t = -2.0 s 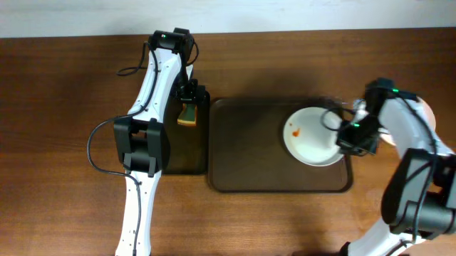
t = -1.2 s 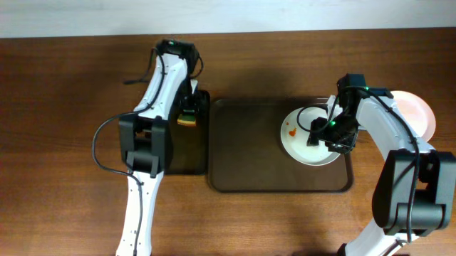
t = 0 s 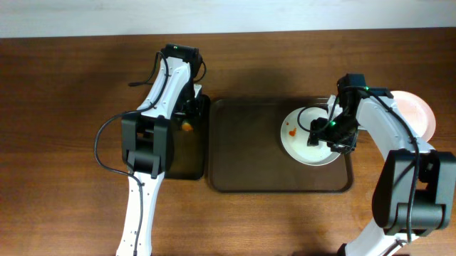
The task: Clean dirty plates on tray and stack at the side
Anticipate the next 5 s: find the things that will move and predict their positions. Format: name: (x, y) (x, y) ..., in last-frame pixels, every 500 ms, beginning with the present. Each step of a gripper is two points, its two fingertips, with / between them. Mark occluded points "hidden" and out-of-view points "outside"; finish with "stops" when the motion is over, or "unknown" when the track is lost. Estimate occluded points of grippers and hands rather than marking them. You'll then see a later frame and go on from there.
robot's left gripper: (186, 127)/(194, 128) (188, 128)/(192, 129) (173, 131)/(203, 134) (169, 117)/(201, 120) (170, 128)/(203, 132) (172, 138)/(189, 139) (177, 134)/(194, 134) (182, 135)/(189, 135) (174, 134)/(197, 134) (169, 142)/(198, 142) (183, 162)/(183, 162)

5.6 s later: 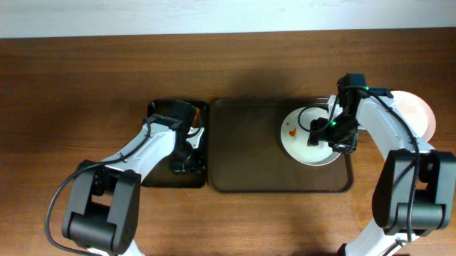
white plate: (311, 136) (312, 137) (311, 139) (293, 150) (287, 149) (287, 136) (289, 130) (294, 134) (298, 139) stops
robot's left gripper: (205, 172)/(205, 172) (194, 155)/(204, 155) (170, 134)/(189, 133) (168, 133)/(190, 133) (168, 130)/(191, 130) (168, 130)/(191, 130) (168, 130)/(191, 130) (168, 130)/(192, 130) (167, 131)/(192, 130) (167, 131)/(192, 130) (171, 119)/(195, 119)
robot's right gripper: (308, 144)/(331, 149) (313, 134)/(324, 136) (284, 147)/(293, 147) (298, 121)/(317, 122) (313, 164)/(319, 166) (313, 132)/(324, 132) (311, 147)/(315, 149) (303, 151)/(307, 154) (324, 135)/(336, 137) (325, 145)/(336, 147) (327, 145)/(327, 145)

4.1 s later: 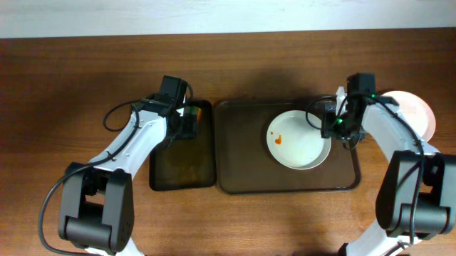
green and yellow sponge: (192, 122) (191, 122) (190, 123) (189, 125) (184, 125) (178, 123) (178, 118) (216, 113) (272, 118) (273, 125) (274, 132)
robot's left gripper: (167, 131)/(192, 130) (167, 131)/(192, 130) (173, 120)/(197, 119) (177, 122)/(201, 122) (185, 130)/(185, 130) (183, 123)/(183, 123) (180, 119)/(180, 119) (221, 68)/(221, 68) (280, 119)/(280, 119) (280, 123)/(280, 123) (274, 129)/(274, 129)
robot's right gripper: (322, 132)/(340, 134) (325, 144)/(335, 146) (326, 145)/(327, 145) (326, 145)/(327, 145) (320, 144)/(331, 146) (317, 141)/(333, 145) (313, 138)/(330, 141) (317, 132)/(335, 139) (321, 141)/(333, 146) (318, 148)/(319, 149) (319, 148)/(319, 148)

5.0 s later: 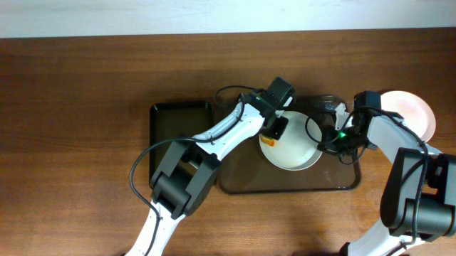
green and yellow sponge: (274, 132) (278, 128) (282, 125) (282, 117) (288, 129) (292, 142) (293, 150) (273, 128) (224, 113) (190, 119) (194, 125)
robot's left gripper: (274, 129)/(274, 129) (278, 138)/(278, 138) (295, 150)/(295, 150) (263, 89)/(263, 89) (295, 122)/(295, 122) (300, 140)/(300, 140) (295, 151)/(295, 151) (273, 130)/(273, 130) (235, 86)/(235, 86) (187, 133)/(187, 133) (201, 125)/(201, 125)
robot's right gripper: (319, 148)/(319, 148) (319, 148)/(319, 148) (319, 148)/(319, 148) (319, 148)/(319, 148) (318, 148)/(319, 148) (318, 148)/(319, 148) (319, 148)/(319, 148) (319, 148)/(319, 148) (314, 147)/(319, 149) (307, 144)/(315, 145) (307, 142)/(315, 143)

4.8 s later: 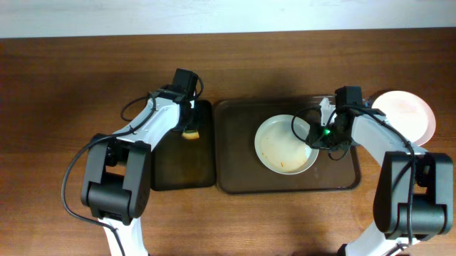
white plate: (286, 144) (289, 133) (292, 123) (297, 112) (312, 104) (405, 118) stops
green and yellow sponge: (191, 125) (197, 126) (204, 127) (209, 127) stops
robot's left gripper: (192, 124)/(192, 124) (212, 127)/(212, 127) (188, 126)/(218, 131) (188, 126)/(218, 131) (188, 126)/(218, 131) (188, 126)/(218, 131) (189, 103)/(222, 108) (130, 71)/(170, 65) stops
robot's right gripper: (307, 142)/(315, 143) (307, 142)/(315, 143) (311, 141)/(312, 141) (327, 106)/(327, 106) (339, 103)/(339, 103) (434, 127)/(440, 134) (384, 97)/(403, 110) (295, 108)/(325, 109) (297, 102)/(332, 97) (360, 170)/(420, 152) (308, 161)/(345, 150)

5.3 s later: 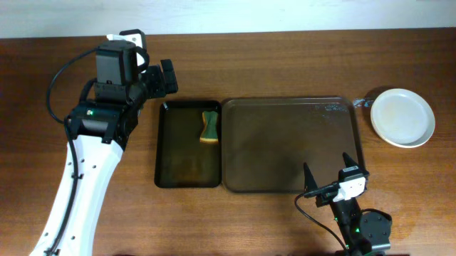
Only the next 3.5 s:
robot's left gripper: (130, 71)/(170, 65) (130, 71)/(170, 65) (128, 79)/(168, 73) (86, 118)/(131, 114) (98, 155)/(137, 153) (117, 166)/(151, 161) stops

